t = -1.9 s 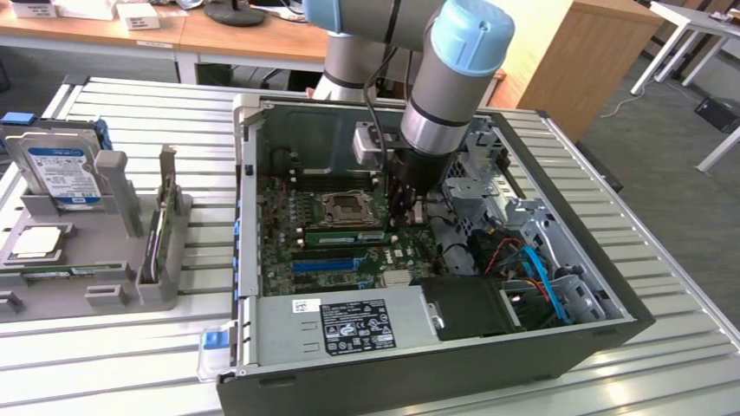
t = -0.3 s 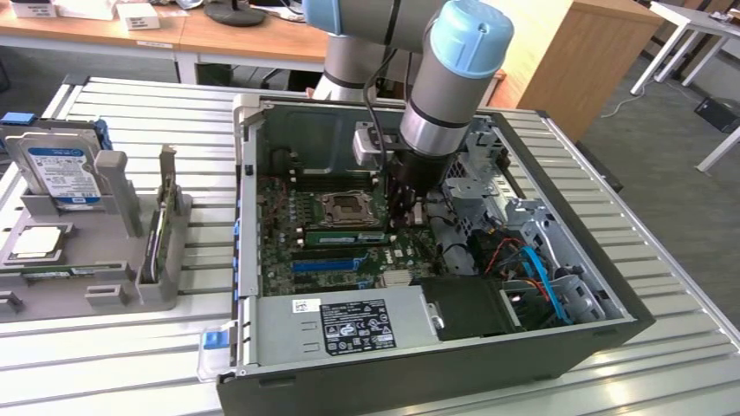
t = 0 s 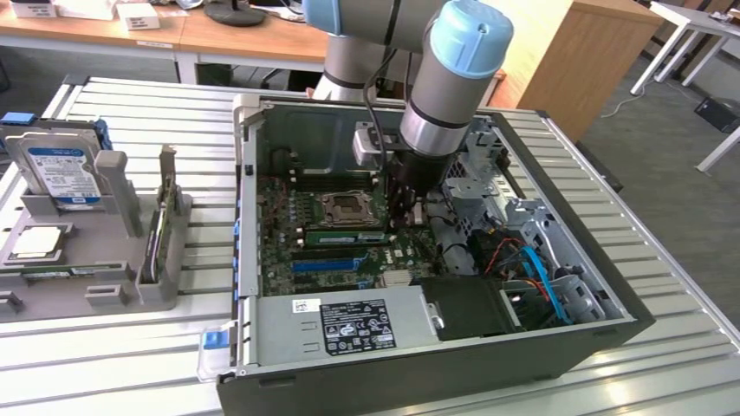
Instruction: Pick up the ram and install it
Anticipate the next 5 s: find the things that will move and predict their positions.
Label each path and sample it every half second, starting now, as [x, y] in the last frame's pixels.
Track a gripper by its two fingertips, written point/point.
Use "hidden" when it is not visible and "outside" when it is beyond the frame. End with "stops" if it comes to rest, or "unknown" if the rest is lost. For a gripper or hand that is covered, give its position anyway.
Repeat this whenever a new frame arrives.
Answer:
black gripper: [397, 228]/[395, 223] [397, 228]/[395, 223] [396, 227]/[395, 223] [395, 226]/[394, 222] [395, 225]/[394, 220] [394, 224]/[393, 219] [394, 223]/[393, 219] [393, 223]/[392, 218] [391, 223]/[390, 218] [383, 223]/[382, 218] [373, 224]/[372, 219]

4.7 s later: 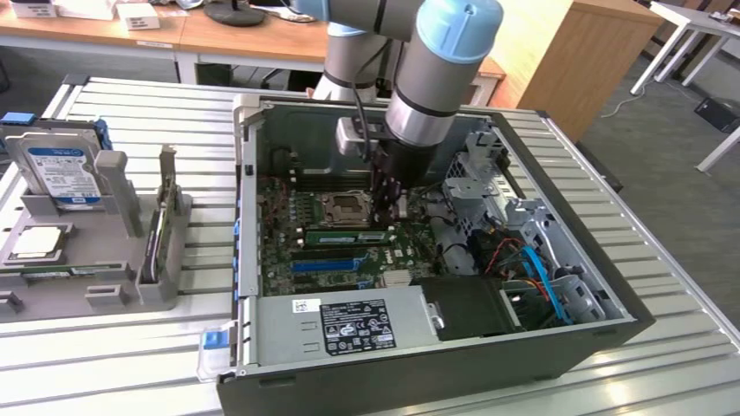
black gripper: [379, 223]/[378, 218] [369, 224]/[368, 220] [360, 226]/[359, 221] [353, 227]/[352, 222] [346, 228]/[346, 223] [339, 229]/[339, 224] stops

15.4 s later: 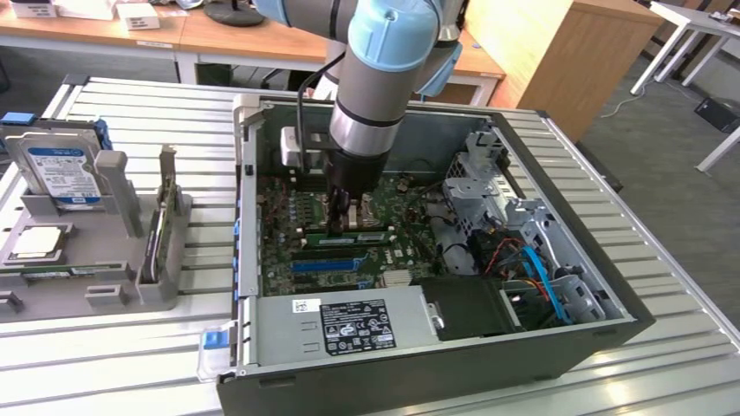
black gripper: [335, 236]/[335, 231] [335, 233]/[335, 228] [335, 230]/[335, 225] [336, 226]/[336, 221] [336, 224]/[336, 220] [338, 224]/[338, 220] [340, 224]/[340, 220] [346, 225]/[345, 220] [351, 225]/[351, 220] [357, 225]/[356, 220] [363, 225]/[362, 221]

